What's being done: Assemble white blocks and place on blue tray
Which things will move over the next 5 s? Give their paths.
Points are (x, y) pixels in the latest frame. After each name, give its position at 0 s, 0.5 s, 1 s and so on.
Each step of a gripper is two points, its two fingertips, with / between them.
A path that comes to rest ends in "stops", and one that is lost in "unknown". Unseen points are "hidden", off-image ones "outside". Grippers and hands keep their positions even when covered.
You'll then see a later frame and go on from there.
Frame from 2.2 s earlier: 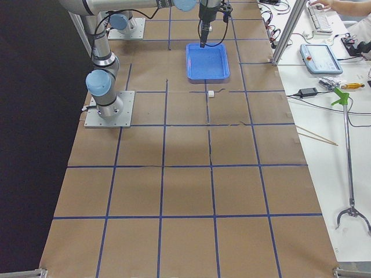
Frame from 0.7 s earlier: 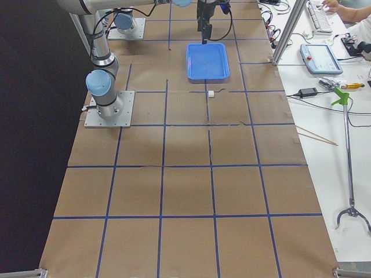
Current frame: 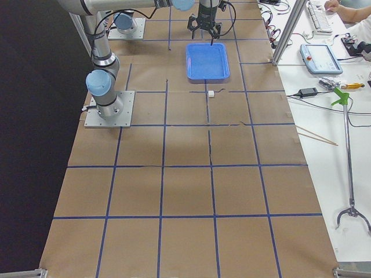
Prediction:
white block: hidden hidden hidden hidden (209, 39) (207, 45) (205, 52) (204, 56) stops
robot's left gripper: (209, 22)/(208, 29) (208, 26)/(207, 32) (209, 28)/(209, 31) (212, 23)/(211, 26) (212, 33)/(209, 35) (208, 46)/(203, 47) (207, 54)/(202, 55) (206, 58)/(201, 58) (206, 58)/(201, 59) (208, 56)/(199, 57) (208, 38)/(196, 39)
robot's right gripper: (194, 39)/(211, 45) (198, 53)/(216, 54) (203, 60)/(220, 62) (206, 78)/(222, 78) (205, 88)/(221, 88) (205, 92)/(220, 92) (204, 94)/(219, 94) (204, 95)/(218, 95) (208, 96)/(216, 96) stops

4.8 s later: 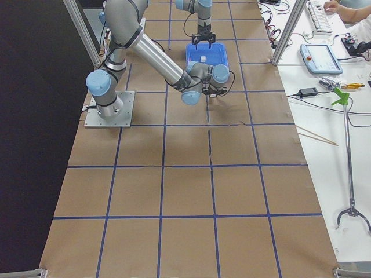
white block: (213, 94) (215, 92) (217, 89) (218, 85) (214, 76) (211, 67) (208, 59) (205, 61) stops
robot's left gripper: (209, 48)/(197, 49) (206, 22)/(192, 23) (196, 4)/(183, 6) outside outside outside outside outside stops
robot's right gripper: (210, 95)/(216, 95) (210, 95)/(215, 95) (212, 94)/(218, 94) (216, 84)/(222, 84) (213, 69)/(218, 69) (207, 61)/(212, 61) (205, 61)/(210, 61) (203, 63)/(209, 63) stops

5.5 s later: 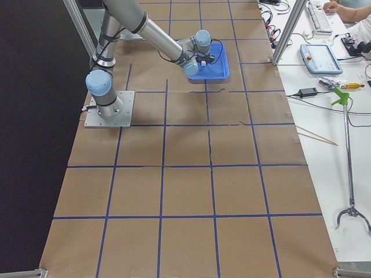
robot's right gripper: (201, 64)/(206, 65) (201, 64)/(206, 64) (200, 64)/(205, 64) (200, 64)/(205, 64) (200, 64)/(205, 64) (200, 64)/(205, 64) (198, 62)/(210, 63) (201, 61)/(214, 62) (203, 62)/(217, 65) (205, 60)/(219, 66) (204, 48)/(215, 58)

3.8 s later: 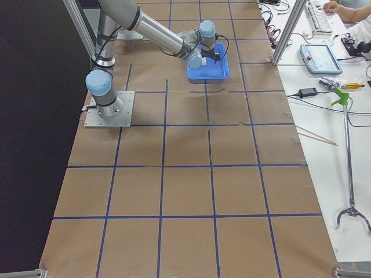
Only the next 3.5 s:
robot's right gripper: (202, 61)/(215, 63) (205, 62)/(219, 66) (204, 54)/(217, 62) (204, 43)/(212, 54) (203, 38)/(206, 50) (202, 33)/(200, 44) stops

